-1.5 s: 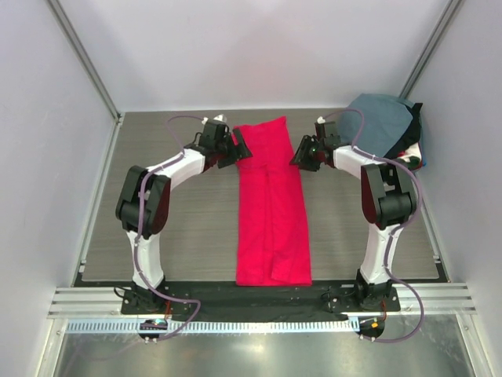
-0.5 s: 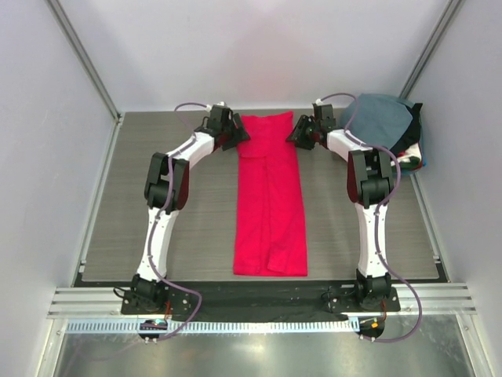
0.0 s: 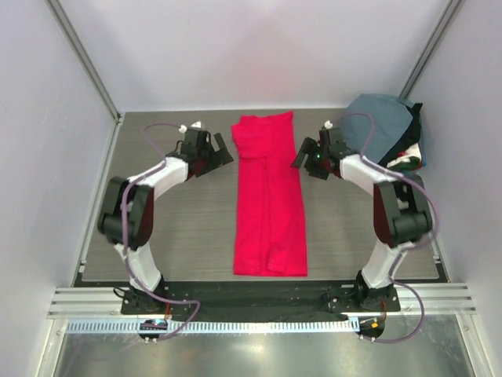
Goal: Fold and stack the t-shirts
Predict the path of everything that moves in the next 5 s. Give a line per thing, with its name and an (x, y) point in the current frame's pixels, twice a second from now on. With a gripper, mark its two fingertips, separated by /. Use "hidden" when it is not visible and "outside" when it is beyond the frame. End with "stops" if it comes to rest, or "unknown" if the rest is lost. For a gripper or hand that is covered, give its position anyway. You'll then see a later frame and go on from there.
red t-shirt: (269, 196) (269, 196) (269, 196) (269, 196) (269, 196) (269, 196) (269, 196) (269, 190) (268, 175) (269, 165) (268, 161)
robot's left gripper: (211, 169)/(232, 159) (190, 202)/(211, 190) (190, 219)/(210, 207) (211, 240)/(230, 234) (220, 267)/(240, 264) (226, 269)/(241, 266) (235, 272)/(244, 270) (243, 265)/(243, 264) (240, 213)/(241, 213) (243, 180)/(243, 180) (241, 168)/(242, 167)
robot's right gripper: (293, 166)/(309, 174) (294, 226)/(307, 229) (267, 258)/(276, 258) (272, 253)/(283, 254) (300, 268)/(312, 270) (304, 270)/(311, 271) (305, 271)/(305, 271) (303, 264)/(304, 264) (312, 210)/(312, 210) (306, 169)/(306, 169) (298, 157)/(299, 157)

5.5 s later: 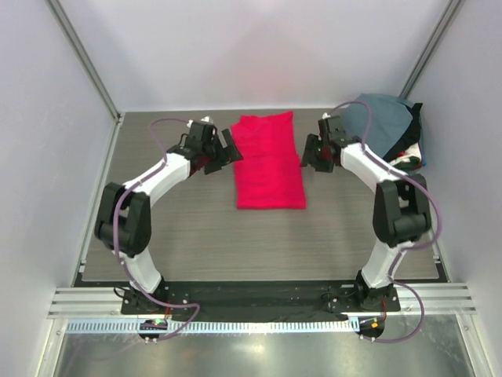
red t-shirt: (267, 161) (267, 161) (267, 161) (267, 161) (267, 162) (266, 170) (265, 179) (265, 177) (264, 173) (264, 169) (264, 167)
robot's left gripper: (223, 168)/(243, 158) (227, 210)/(243, 204) (234, 207)/(246, 201) (237, 210)/(245, 205) (244, 206)/(244, 205) (240, 213)/(241, 213) (241, 220)/(242, 219) (241, 196)/(241, 195) (236, 169)/(236, 169) (238, 151)/(238, 150) (225, 151)/(240, 139)
robot's right gripper: (301, 166)/(315, 170) (301, 207)/(313, 211) (300, 206)/(301, 207) (299, 206)/(299, 206) (299, 207)/(299, 207) (302, 206)/(303, 206) (308, 214)/(308, 214) (305, 190)/(306, 190) (298, 161)/(298, 161) (295, 146)/(295, 147) (290, 140)/(303, 145)

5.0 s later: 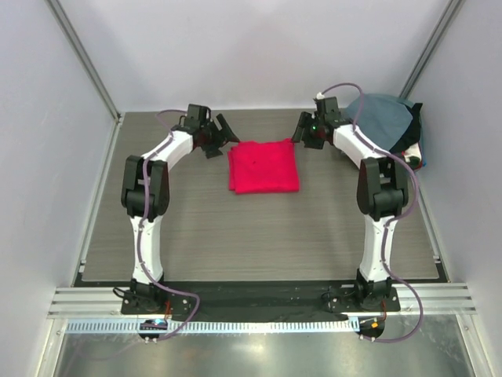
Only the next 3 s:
red t-shirt: (264, 167) (264, 167) (263, 167) (263, 167) (209, 167) (182, 168) (182, 168)
robot's left gripper: (224, 153)/(240, 141) (227, 163)/(239, 156) (231, 166)/(239, 161) (234, 163)/(235, 163) (160, 171)/(167, 169) (142, 149)/(169, 135) (191, 194)/(215, 185)
robot's right gripper: (291, 142)/(304, 146) (296, 171)/(308, 174) (297, 173)/(308, 176) (297, 176)/(308, 179) (296, 174)/(305, 177) (296, 174)/(306, 178) (305, 171)/(326, 177)

